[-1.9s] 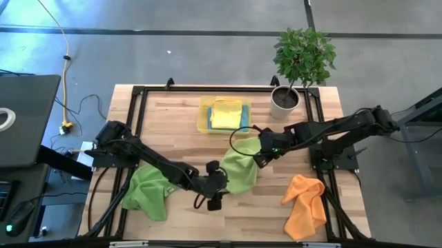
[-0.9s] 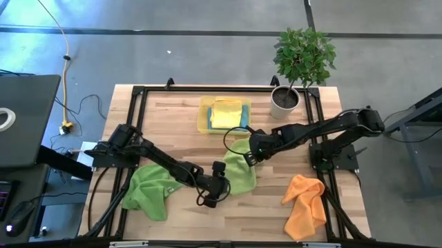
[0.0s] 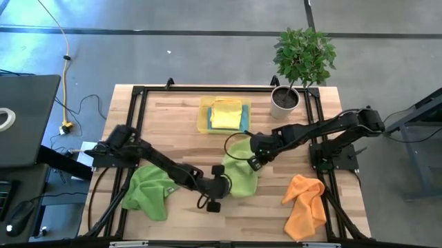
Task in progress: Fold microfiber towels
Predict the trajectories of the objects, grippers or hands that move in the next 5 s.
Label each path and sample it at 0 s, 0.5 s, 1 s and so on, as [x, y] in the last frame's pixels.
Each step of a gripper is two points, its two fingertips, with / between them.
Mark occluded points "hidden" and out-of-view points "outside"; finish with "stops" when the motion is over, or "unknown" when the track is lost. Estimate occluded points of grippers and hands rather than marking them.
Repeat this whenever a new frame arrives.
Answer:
light green microfiber towel: [240, 169] [240, 174] [238, 179] [234, 153] [233, 142] [231, 155] [230, 168] [230, 178] [231, 179] [230, 173] [229, 170]
robot's left gripper: [230, 191]/[230, 192] [224, 183]/[224, 184] [219, 178]/[219, 178] [216, 155]/[216, 155] [212, 137]/[212, 137] [207, 175]/[207, 176] [208, 197]/[208, 198] [212, 183]/[213, 190] [210, 186]/[212, 192] [208, 168]/[210, 174] [211, 166]/[213, 172]
robot's right gripper: [258, 162]/[258, 162] [270, 176]/[270, 176] [263, 153]/[263, 153] [262, 131]/[262, 131] [262, 124]/[262, 124] [263, 168]/[263, 168] [264, 181]/[264, 181] [263, 179]/[263, 179] [263, 183]/[263, 183] [258, 188]/[260, 182] [259, 190]/[259, 183]

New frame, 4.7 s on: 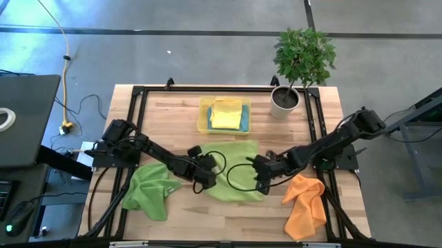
light green microfiber towel: [229, 170] [229, 170] [228, 170] [227, 170] [229, 169] [227, 167] [225, 165] [223, 162] [222, 160] [225, 157] [228, 155]
robot's left gripper: [208, 161]/[211, 166] [214, 183]/[215, 189] [208, 201]/[208, 208] [207, 203]/[208, 210] [213, 195]/[213, 202] [222, 187]/[223, 194] [228, 188]/[229, 195] [229, 185]/[231, 191] [221, 184]/[223, 189] [209, 175]/[212, 181] [212, 164]/[214, 170]
robot's right gripper: [254, 179]/[256, 173] [260, 194]/[259, 187] [260, 205]/[256, 199] [254, 196]/[254, 196] [258, 195]/[258, 195] [251, 188]/[251, 188] [245, 173]/[245, 173] [242, 169]/[242, 169] [246, 156]/[246, 156] [257, 150]/[257, 150] [258, 144]/[258, 144]

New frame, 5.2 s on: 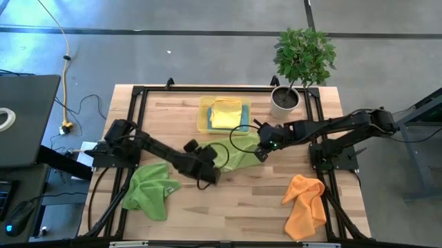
light green microfiber towel: [229, 154] [230, 153] [230, 153] [232, 155] [235, 159] [237, 163] [236, 166] [235, 169] [231, 170] [230, 171] [229, 173]
robot's left gripper: [207, 152]/[210, 157] [219, 166]/[219, 173] [220, 169]/[220, 175] [219, 165]/[219, 171] [219, 167]/[219, 168] [219, 180]/[219, 180] [217, 182]/[217, 184] [221, 181]/[222, 188] [222, 185]/[223, 191] [221, 192]/[222, 196] [222, 190]/[223, 195]
robot's right gripper: [258, 145]/[258, 145] [259, 145]/[259, 145] [260, 145]/[260, 145] [259, 145]/[259, 145] [259, 146]/[259, 146] [263, 158]/[263, 158] [263, 162]/[263, 162] [262, 163]/[262, 163] [261, 164]/[261, 164] [261, 166]/[261, 166] [262, 167]/[262, 167]

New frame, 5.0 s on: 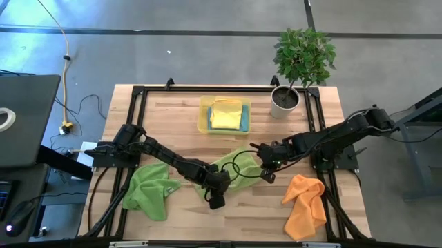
light green microfiber towel: [229, 173] [228, 172] [228, 171] [229, 162] [229, 144] [229, 159] [229, 175] [228, 173] stops
robot's left gripper: [222, 190]/[223, 195] [222, 188]/[223, 189] [224, 190]/[224, 190] [209, 160]/[209, 160] [208, 145]/[208, 145] [216, 199]/[216, 199] [208, 189]/[208, 189] [204, 173]/[204, 173] [202, 166]/[202, 166] [201, 159]/[203, 163] [201, 164]/[204, 171]
robot's right gripper: [262, 167]/[262, 167] [262, 167]/[262, 167] [262, 170]/[262, 170] [259, 147]/[259, 147] [262, 131]/[262, 131] [265, 182]/[265, 182] [257, 171]/[257, 171] [252, 157]/[252, 157] [251, 154]/[252, 151] [259, 153]/[262, 145] [273, 156]/[273, 148]

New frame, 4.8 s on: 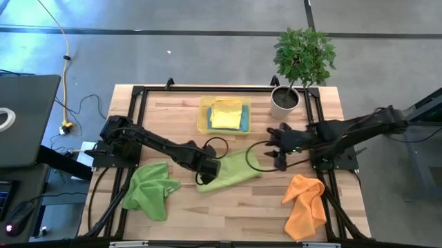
light green microfiber towel: [227, 170] [227, 170] [227, 170] [227, 170] [227, 170] [227, 170] [227, 169] [228, 167] [229, 165] [236, 165] [241, 165]
robot's left gripper: [201, 159]/[205, 165] [196, 167]/[200, 174] [189, 179]/[194, 185] [193, 176]/[199, 179] [192, 175]/[198, 177] [195, 173]/[200, 173] [194, 167]/[194, 167] [194, 161]/[194, 161] [220, 160]/[220, 160] [241, 161]/[241, 161] [247, 161]/[247, 161]
robot's right gripper: [264, 153]/[266, 146] [282, 157]/[282, 149] [282, 157]/[282, 149] [282, 157]/[281, 148] [279, 156]/[279, 148] [273, 151]/[275, 143] [269, 154]/[271, 147] stops

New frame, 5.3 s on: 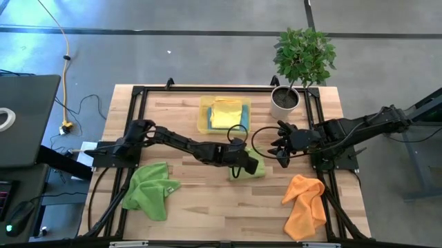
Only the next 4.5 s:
light green microfiber towel: [247, 164] [251, 162] [255, 160] [258, 159] [260, 157] [261, 155] stops
robot's left gripper: [250, 157]/[250, 157] [258, 155]/[258, 155] [259, 160]/[259, 160] [261, 151]/[261, 151] [263, 146]/[266, 148] [266, 137]/[271, 141] [263, 149]/[267, 153] [249, 151]/[253, 156] [240, 150]/[242, 156] [249, 153]/[250, 161]

